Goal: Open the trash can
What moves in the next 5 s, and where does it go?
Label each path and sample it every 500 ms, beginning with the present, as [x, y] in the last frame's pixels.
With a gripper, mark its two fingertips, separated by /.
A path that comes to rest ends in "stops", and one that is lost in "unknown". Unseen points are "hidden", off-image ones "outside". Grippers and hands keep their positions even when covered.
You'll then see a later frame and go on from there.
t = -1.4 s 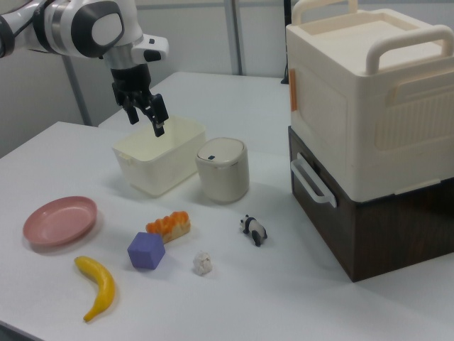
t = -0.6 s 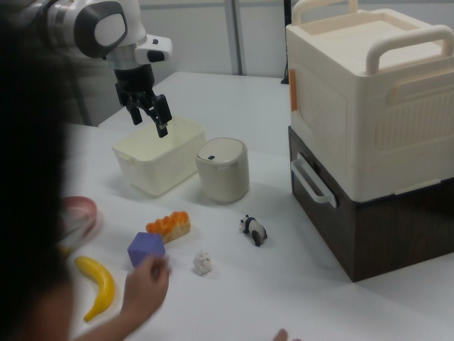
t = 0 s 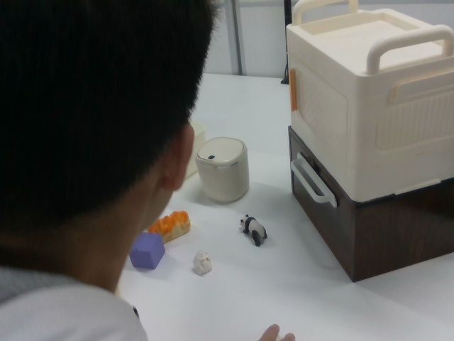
gripper: [165, 136]/[142, 125] [165, 136]/[142, 125] [166, 136]/[143, 125] [167, 136]/[144, 125] [167, 137]/[143, 126] [168, 141]/[145, 131] [168, 143]/[147, 133] [166, 147]/[159, 144] [178, 138]/[178, 138] [205, 134]/[204, 134] [215, 145]/[214, 145]

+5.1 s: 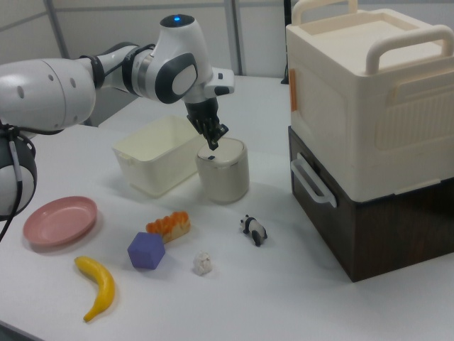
small beige trash can: [223, 170] [223, 170] [223, 170] [223, 170] [223, 170] [223, 170] [223, 170] [223, 168] [223, 164] [223, 160] [223, 159]
gripper: [215, 149]/[215, 148] [216, 151]/[216, 151] [214, 155]/[214, 155] [214, 155]/[214, 155] [215, 144]/[215, 144] [215, 142]/[214, 142] [214, 148]/[214, 148] [214, 156]/[213, 156] [214, 150]/[214, 150] [208, 123]/[208, 123] [187, 116]/[187, 116]

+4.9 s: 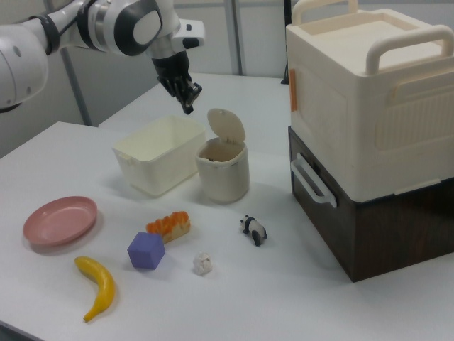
gripper: [189, 113]/[189, 113] [191, 128]/[174, 121] [187, 138]/[160, 129] [189, 181]/[162, 173] [217, 203]/[190, 195] [215, 208]/[189, 199] [204, 220]/[177, 211] [202, 222]/[175, 213] [200, 183]/[173, 173] [198, 174]/[171, 164] [206, 147]/[182, 136]

